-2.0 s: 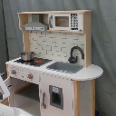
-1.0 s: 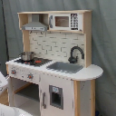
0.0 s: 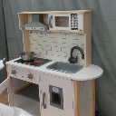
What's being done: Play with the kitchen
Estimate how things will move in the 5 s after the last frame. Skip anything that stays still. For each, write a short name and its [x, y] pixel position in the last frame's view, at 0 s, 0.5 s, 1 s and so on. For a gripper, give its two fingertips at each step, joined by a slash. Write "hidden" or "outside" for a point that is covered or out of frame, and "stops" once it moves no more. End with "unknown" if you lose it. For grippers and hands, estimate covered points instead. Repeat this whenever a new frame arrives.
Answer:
white two-finger robot gripper: [0, 47]/[5, 59] [1, 41]/[8, 54] [2, 39]/[9, 52] [3, 38]/[9, 52] [4, 37]/[9, 50] [6, 36]/[9, 49] [9, 38]/[11, 50] [13, 41]/[13, 52] [16, 42]/[15, 53] [18, 43]/[17, 54] [20, 44]/[18, 54]

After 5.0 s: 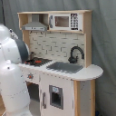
white two-finger robot gripper: [20, 44]/[18, 54] [21, 46]/[19, 55] [22, 47]/[20, 55] [24, 48]/[21, 56] [25, 49]/[21, 56] [25, 49]/[21, 56] [26, 50]/[21, 56] [26, 51]/[20, 56] [25, 51]/[20, 56] [25, 51]/[19, 56] [26, 52]/[20, 57]

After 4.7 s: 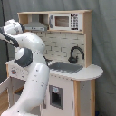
white two-finger robot gripper: [25, 51]/[19, 56] [26, 53]/[21, 57] [26, 53]/[21, 58] [25, 53]/[20, 57] [23, 52]/[19, 57] [21, 54]/[20, 55] [22, 54]/[21, 55] [24, 55]/[22, 56] [24, 55]/[23, 56] [23, 55]/[22, 56] [21, 54]/[20, 55]

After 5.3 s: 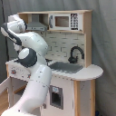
small steel pot: [26, 55] [27, 54] [29, 54] [30, 53] [32, 53] [34, 54] [36, 55] [37, 55] [38, 56] [39, 57] [41, 58]
white two-finger robot gripper: [20, 54]/[19, 55] [21, 53]/[20, 54] [23, 53]/[22, 54] [24, 53]/[23, 54] [26, 54]/[25, 55] [28, 55]/[27, 56] [29, 56]/[28, 57] [30, 56]/[29, 57] [31, 57]/[30, 58] [33, 58]/[32, 59] [34, 59]/[33, 60]

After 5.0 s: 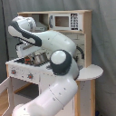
small steel pot: [41, 58] [43, 58] [45, 59] [50, 60] [55, 61] [59, 63] [60, 64] [60, 64] [61, 65] [62, 66] [62, 67]
white two-finger robot gripper: [34, 59]/[33, 60] [36, 60]/[35, 61] [39, 60]/[38, 61] [43, 61]/[42, 62] [48, 62]/[47, 63] [53, 63]/[52, 64] [55, 64]/[54, 65] [55, 64]/[54, 65] [55, 65]/[54, 65] [56, 66]/[55, 67] [57, 66]/[53, 68]

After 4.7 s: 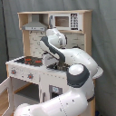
white two-finger robot gripper: [56, 67]/[55, 68] [57, 66]/[52, 68] [55, 63]/[49, 66] [50, 59]/[45, 63] [45, 58]/[39, 61] [34, 57]/[29, 60] [26, 56]/[20, 60] [19, 56]/[13, 59] [11, 57]/[6, 61] [7, 57]/[1, 61] outside

